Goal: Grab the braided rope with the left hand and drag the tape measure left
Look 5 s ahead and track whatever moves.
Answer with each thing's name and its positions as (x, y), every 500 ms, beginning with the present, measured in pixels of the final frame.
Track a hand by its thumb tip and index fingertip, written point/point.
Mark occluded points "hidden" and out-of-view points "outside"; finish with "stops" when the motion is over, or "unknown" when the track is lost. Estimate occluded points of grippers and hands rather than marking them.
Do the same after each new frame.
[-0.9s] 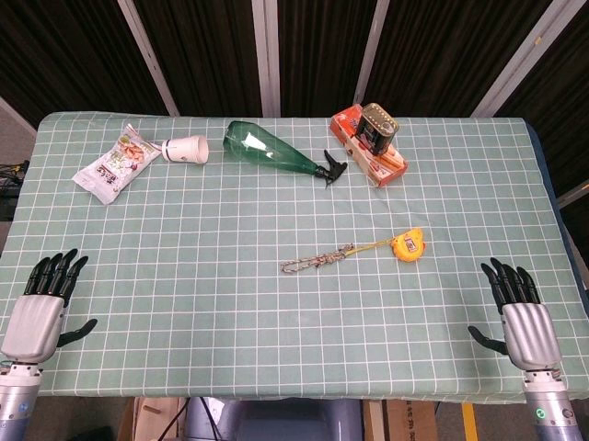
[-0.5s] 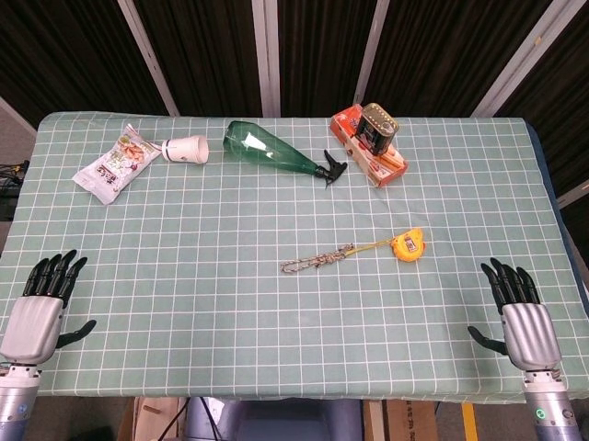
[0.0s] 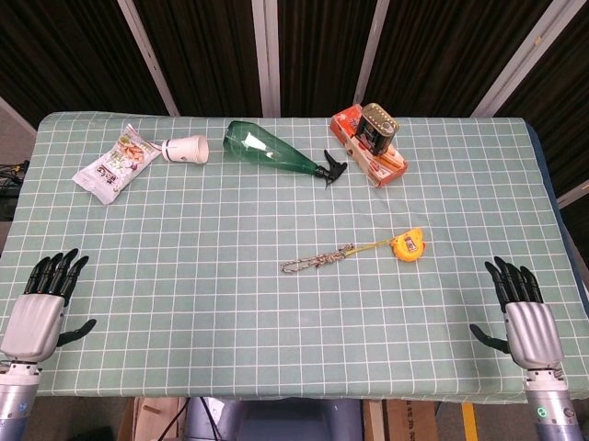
yellow tape measure: (409, 245) (409, 245) (409, 245) (409, 245) (409, 245) (409, 245) (409, 245) (409, 245) (409, 245) (402, 245) (359, 250)
braided rope: (318, 260) (318, 260) (318, 260) (318, 260) (318, 260) (318, 260) (318, 260) (318, 260) (317, 260) (309, 259) (263, 257)
left robot hand: (95, 321)/(87, 257) (109, 310)/(111, 246) (170, 279)/(190, 223) (236, 271)/(252, 243) (267, 268)/(277, 254) (278, 273)/(285, 264) (283, 274)/(288, 268) (284, 273)/(287, 268) (283, 271)/(285, 267) (272, 267)/(274, 263) (222, 261)/(224, 258)
right robot hand: (471, 325)/(486, 263) (474, 322)/(492, 260) (477, 321)/(499, 258) (479, 321)/(504, 258) stops

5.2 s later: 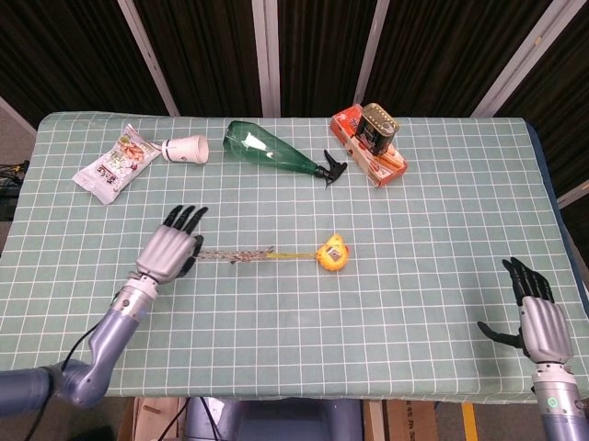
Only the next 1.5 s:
yellow tape measure: (333, 254) (237, 260) (179, 261) (165, 261)
braided rope: (235, 255) (133, 251) (81, 255) (73, 261)
left robot hand: (193, 259)/(195, 255) (87, 249)/(88, 244) (35, 254)/(33, 237) (47, 272)/(35, 224)
right robot hand: (479, 323)/(503, 261) (474, 323)/(497, 261) (470, 324)/(493, 261) (469, 326)/(489, 263)

